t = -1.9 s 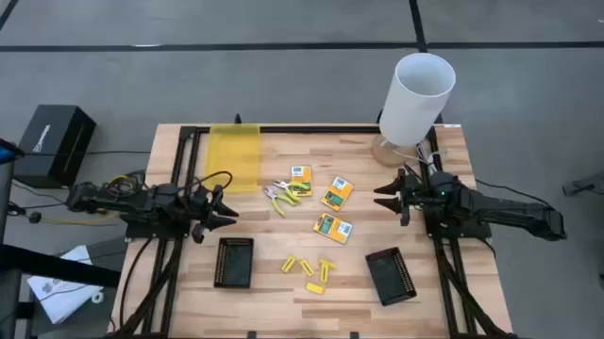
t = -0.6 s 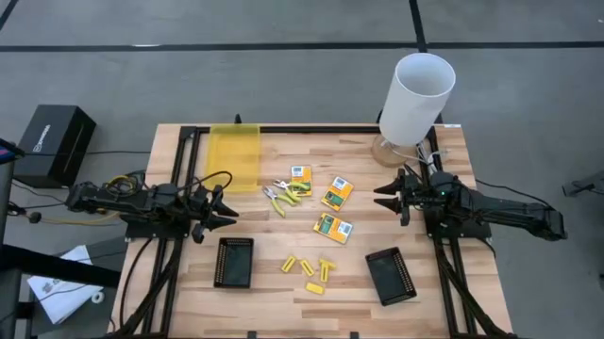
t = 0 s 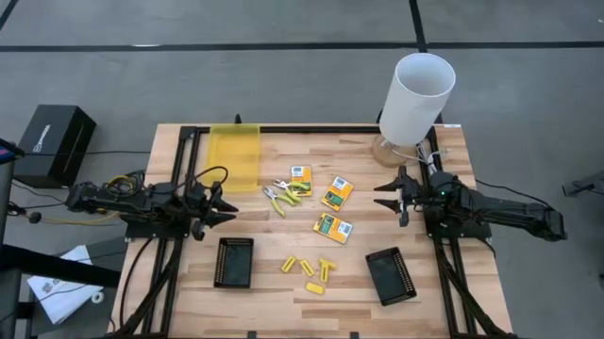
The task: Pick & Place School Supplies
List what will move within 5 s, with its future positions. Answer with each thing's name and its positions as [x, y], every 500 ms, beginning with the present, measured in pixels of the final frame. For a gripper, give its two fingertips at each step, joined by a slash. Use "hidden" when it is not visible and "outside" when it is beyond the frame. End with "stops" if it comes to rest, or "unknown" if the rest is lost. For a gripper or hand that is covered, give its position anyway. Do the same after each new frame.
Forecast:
robot's left gripper: [239, 211]/[237, 217] [237, 209]/[235, 215] [210, 175]/[206, 181] [204, 173]/[200, 178] [204, 171]/[200, 175] [195, 159]/[191, 164] [275, 200]/[275, 206] [299, 196]/[299, 202] [322, 204]/[320, 210] [321, 200]/[319, 210] [326, 198]/[323, 208]
robot's right gripper: [373, 200]/[373, 190] [373, 200]/[373, 190] [401, 162]/[400, 154] [398, 147]/[397, 146] [399, 144]/[397, 146] [416, 123]/[412, 119] [360, 101]/[363, 94] [358, 135]/[364, 127] stops

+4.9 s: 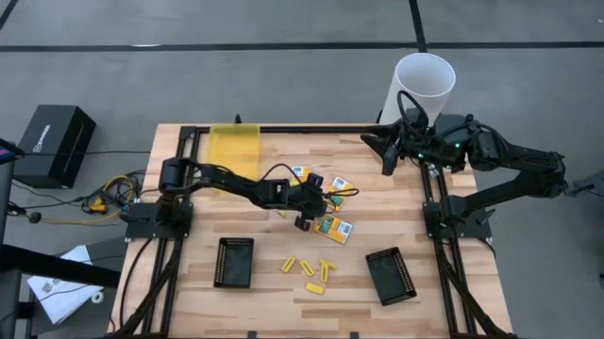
orange card pack: [337, 193] [337, 193] [337, 193] [337, 192] [337, 185] [333, 164] [292, 139] [248, 137] [242, 144] [237, 151] [235, 159]
robot's left gripper: [326, 197]/[324, 207] [324, 196]/[321, 206] [326, 194]/[324, 202] [328, 194]/[326, 202] [328, 191]/[328, 191] [337, 160]/[337, 160] [271, 126]/[271, 126] [237, 147]/[237, 147] [226, 166]/[227, 166] [227, 153]/[227, 153] [232, 155]/[235, 159]
robot's right gripper: [360, 136]/[366, 128] [360, 140]/[365, 132] [360, 139]/[364, 131] [359, 137]/[364, 130] [358, 137]/[363, 130] [359, 130]/[363, 121] [362, 121]/[366, 112] [349, 126]/[354, 117] [350, 122]/[354, 113] stops

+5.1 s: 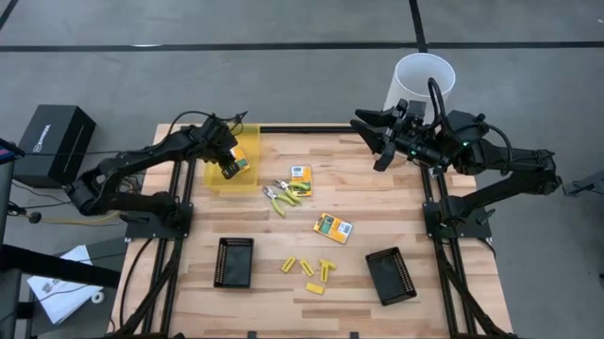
green-handled pliers: [278, 200] [278, 200] [278, 200] [278, 200] [278, 200] [278, 200] [278, 200] [280, 198] [285, 201] [287, 209] [287, 213]
robot's left gripper: [230, 152]/[234, 158] [248, 169]/[251, 176] [289, 203]/[291, 207] [306, 218]/[308, 221] [316, 222]/[319, 226] [311, 216]/[314, 221] [311, 221]/[314, 225] [321, 221]/[324, 226] [325, 211]/[329, 215] [330, 203]/[333, 208] [320, 210]/[323, 215]

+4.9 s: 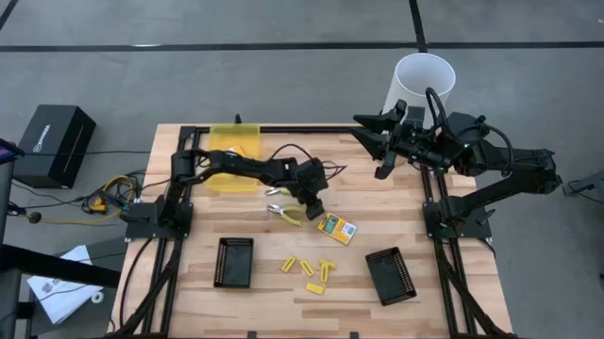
orange card pack: [337, 228] [337, 228] [340, 233] [343, 230] [349, 196] [306, 157] [261, 148] [239, 156] [229, 166] [241, 173] [241, 173]
robot's left gripper: [321, 207]/[323, 213] [321, 217]/[323, 223] [326, 221]/[328, 226] [334, 226]/[334, 226] [340, 189]/[340, 189] [296, 150]/[296, 150] [249, 148]/[249, 148] [226, 151]/[226, 151] [223, 162]/[224, 162] [221, 153]/[227, 156] [259, 155]/[260, 157]
robot's right gripper: [349, 128]/[353, 118] [351, 125]/[354, 115] [351, 125]/[354, 115] [351, 125]/[354, 115] [354, 121]/[358, 110] [361, 113]/[364, 101] [355, 112]/[359, 101] [341, 115]/[345, 105] [339, 111]/[344, 102] stops

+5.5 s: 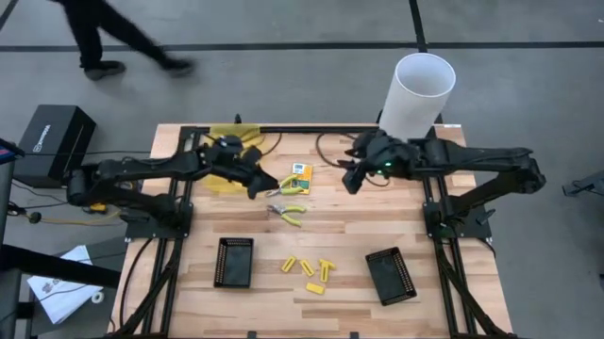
orange card pack: hidden [236, 160] [236, 160] [236, 160] hidden hidden [258, 171] [258, 171] [257, 171] [253, 171] [249, 170]
orange card pack: [241, 173] [241, 173] [241, 173] [241, 173] hidden hidden [263, 182] [263, 182] [261, 182] [248, 184] [235, 186]
green-handled pliers: [285, 187] [285, 187] [285, 187] [285, 187] [289, 194] [293, 200] stops
translucent yellow tray: [232, 158] [232, 158] [232, 158] [232, 158] [243, 162] [253, 166] [253, 166] [253, 166] [252, 166] [249, 167] [245, 168]
robot's left gripper: [278, 182]/[280, 186] [284, 188]/[287, 193] [282, 170]/[286, 175] [279, 177]/[281, 180] [296, 207]/[297, 209] [300, 197]/[300, 198] [293, 175]/[293, 176] [283, 171]/[284, 173] [267, 180]/[267, 182] [247, 180]/[248, 182] [228, 183]/[228, 183]
robot's right gripper: [337, 160]/[344, 153] [333, 167]/[339, 159] [332, 167]/[338, 159] [330, 168]/[337, 161] [326, 166]/[332, 158] [322, 168]/[328, 160] [327, 164]/[333, 157] [309, 174]/[314, 168] stops

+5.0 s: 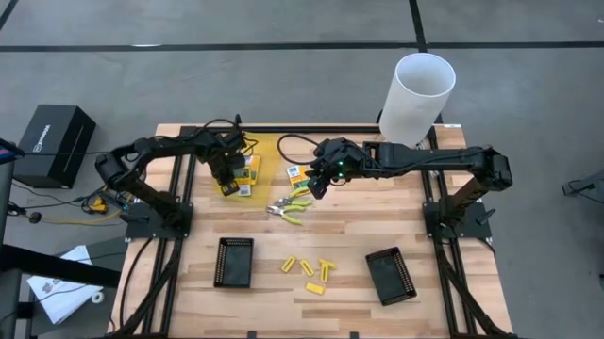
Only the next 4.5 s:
robot's left gripper: [228, 183]/[228, 183] [220, 180]/[220, 180] [228, 167]/[230, 170] [254, 159]/[256, 162] [263, 163]/[265, 165] [262, 159]/[264, 162] [262, 159]/[264, 162] stops
robot's right gripper: [305, 173]/[310, 167] [305, 173]/[310, 167] [319, 167]/[324, 160] [314, 192]/[317, 183] [306, 199]/[309, 189] [314, 199]/[318, 192] [312, 197]/[318, 194] [310, 194]/[318, 193] [310, 189]/[317, 189] [308, 186]/[315, 187]

